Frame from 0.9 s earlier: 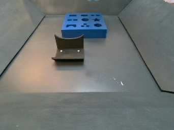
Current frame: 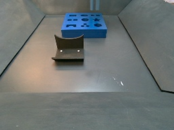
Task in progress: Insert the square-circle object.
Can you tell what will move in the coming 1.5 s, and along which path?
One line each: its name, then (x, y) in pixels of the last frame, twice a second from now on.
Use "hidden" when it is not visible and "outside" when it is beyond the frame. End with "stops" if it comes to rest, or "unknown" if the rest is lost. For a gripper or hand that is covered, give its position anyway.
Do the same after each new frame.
light blue square-circle peg: (95, 3) (97, 5) (96, 5) (96, 7)

